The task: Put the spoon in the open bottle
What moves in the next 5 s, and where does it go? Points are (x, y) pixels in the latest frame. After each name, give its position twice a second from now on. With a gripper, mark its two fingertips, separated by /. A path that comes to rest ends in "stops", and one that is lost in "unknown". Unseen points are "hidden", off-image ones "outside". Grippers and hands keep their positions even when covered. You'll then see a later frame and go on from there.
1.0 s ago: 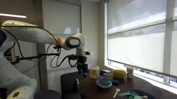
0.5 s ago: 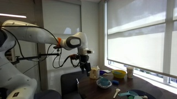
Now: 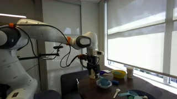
white plastic spoon: (117, 93) (117, 93) (117, 93) (117, 93) (117, 93) (117, 93) (117, 93) (117, 93) (117, 93) (117, 92) (109, 84)
gripper: (97, 78)/(91, 75) (101, 81)/(93, 78) (102, 81)/(92, 78) (106, 88)/(92, 83) (112, 86)/(99, 83) (117, 90)/(105, 87) (118, 93)/(107, 91) (119, 96)/(111, 95) (117, 97)/(113, 96) (116, 96)/(115, 96) (112, 87)/(111, 86)

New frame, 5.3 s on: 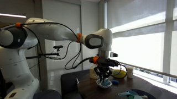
white plastic spoon: (105, 80) (97, 73) (90, 67) (91, 62) (91, 62) (92, 62) (92, 62) (93, 64) (94, 65) (95, 67) (96, 68)
gripper: (104, 83)/(102, 83) (88, 71)/(87, 70) (87, 68)/(86, 68) (88, 63)/(87, 62) (88, 61)/(88, 60) (89, 60)/(89, 59) (89, 61)/(89, 60) (89, 60)/(89, 59) (90, 63)/(91, 62) (93, 65)/(93, 64) (94, 65)/(95, 64)

